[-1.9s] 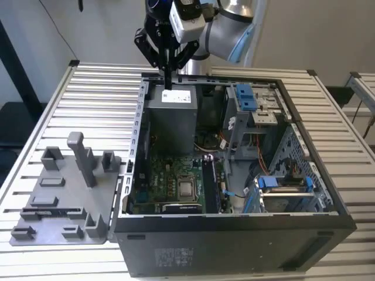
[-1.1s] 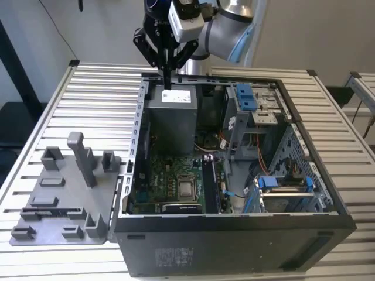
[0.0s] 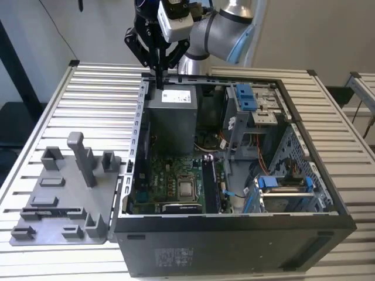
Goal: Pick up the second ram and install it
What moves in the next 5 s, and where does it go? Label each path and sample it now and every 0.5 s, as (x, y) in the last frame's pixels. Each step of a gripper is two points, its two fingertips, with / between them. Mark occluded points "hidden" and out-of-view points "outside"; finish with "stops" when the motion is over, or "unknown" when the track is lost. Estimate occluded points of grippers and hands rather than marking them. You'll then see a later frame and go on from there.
black two-finger gripper: (159, 89)/(162, 89) (154, 89)/(157, 89) (150, 89)/(153, 89) (145, 89)/(149, 89) (141, 89)/(144, 89) (136, 89)/(139, 89) (131, 89)/(134, 89) (126, 89)/(129, 89) (121, 89)/(124, 89) (116, 89)/(119, 89) (112, 89)/(115, 89)

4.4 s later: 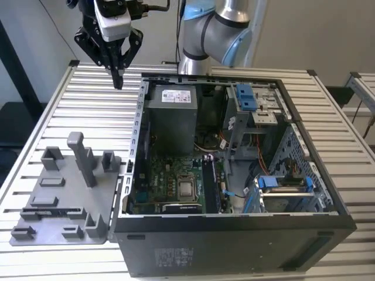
black two-finger gripper: (117, 89)/(120, 89) (113, 89)/(116, 89) (109, 89)/(112, 89) (105, 89)/(108, 89) (98, 89)/(102, 89) (92, 89)/(95, 89) (85, 89)/(88, 89) (78, 89)/(81, 89) (68, 89)/(71, 89) (60, 89)/(63, 89) (52, 88)/(55, 88)

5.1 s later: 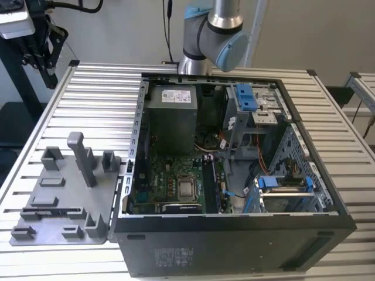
black two-finger gripper: (50, 88)/(54, 88) (48, 89)/(51, 89) (45, 90)/(48, 90) (42, 91)/(46, 91) (39, 94)/(42, 94) (35, 100)/(39, 100) (31, 104)/(34, 104) (26, 110)/(30, 110) (22, 116)/(26, 116) (18, 122)/(22, 122) (13, 130)/(17, 130)

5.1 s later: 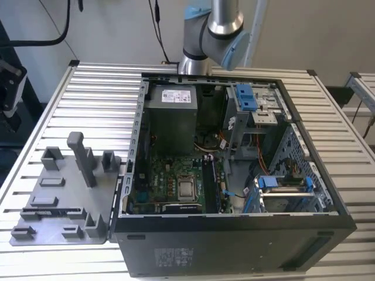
black two-finger gripper: (12, 132)/(16, 132) (10, 137)/(13, 137) (8, 140)/(11, 140) stops

